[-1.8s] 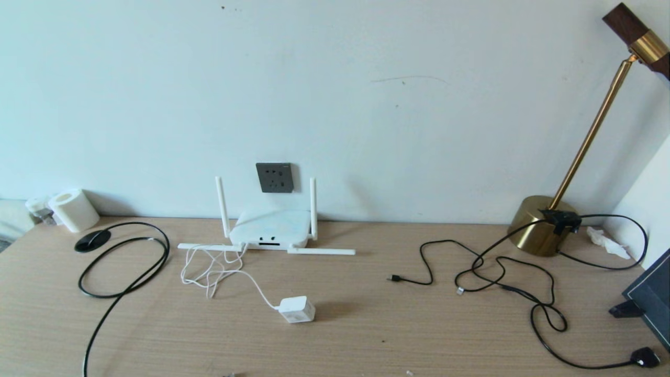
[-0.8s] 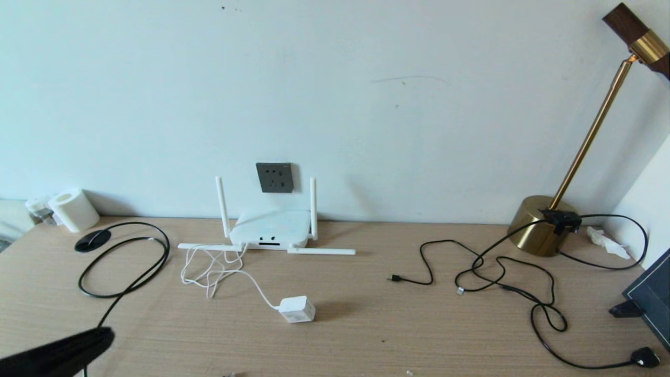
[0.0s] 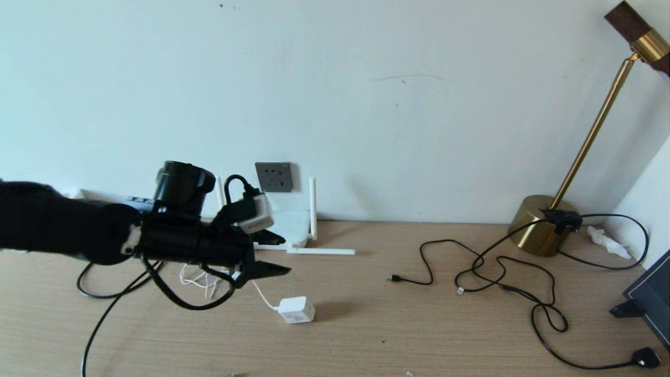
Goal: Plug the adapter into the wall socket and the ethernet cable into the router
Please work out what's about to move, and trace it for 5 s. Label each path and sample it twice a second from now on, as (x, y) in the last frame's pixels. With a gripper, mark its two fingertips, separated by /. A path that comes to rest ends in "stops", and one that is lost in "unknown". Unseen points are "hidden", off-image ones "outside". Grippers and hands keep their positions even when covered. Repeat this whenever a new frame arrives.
white power adapter: (296, 309) (296, 309) (296, 309) (296, 309) (296, 309) (296, 309) (299, 303) (303, 291) (277, 263) (207, 245) (166, 234)
black gripper: (291, 270)/(285, 241) (284, 311)/(291, 266) (283, 335)/(298, 284) (287, 335)/(303, 285) (292, 330)/(306, 282) (296, 329)/(309, 283) (301, 320)/(310, 281) (307, 305)/(309, 276) (284, 273)/(277, 252) (217, 249)/(201, 232) (175, 229)/(159, 222)

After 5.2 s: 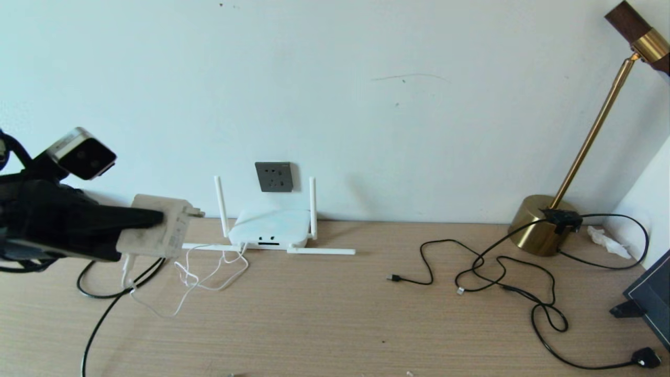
white power adapter: (155, 226) (134, 193) (120, 182) (165, 199) (223, 206) (243, 215) (257, 218) (260, 205) (262, 197) (265, 189) (265, 187)
black gripper: (163, 218)/(149, 216) (143, 185)/(129, 183) (131, 183)/(117, 177) (176, 203)/(161, 191) (236, 208)/(217, 204) (256, 215)/(234, 217) (269, 217)/(247, 220) (270, 205)/(250, 207) (273, 197)/(253, 200) (275, 189)/(255, 192) (275, 187)/(255, 190)

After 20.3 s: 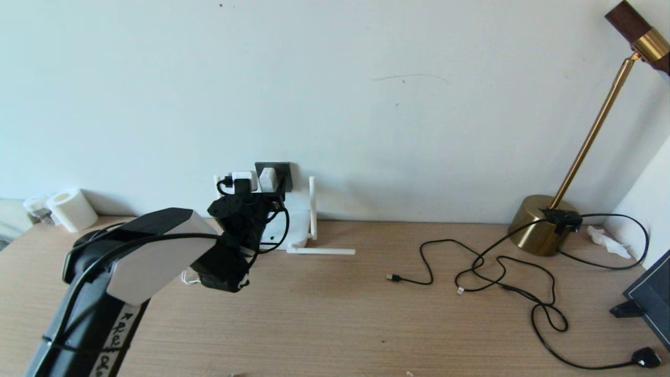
black gripper: (286, 177)/(250, 180) (284, 179)/(239, 181) (270, 147)/(219, 137) outside outside outside outside outside outside outside (241, 370)/(234, 358)

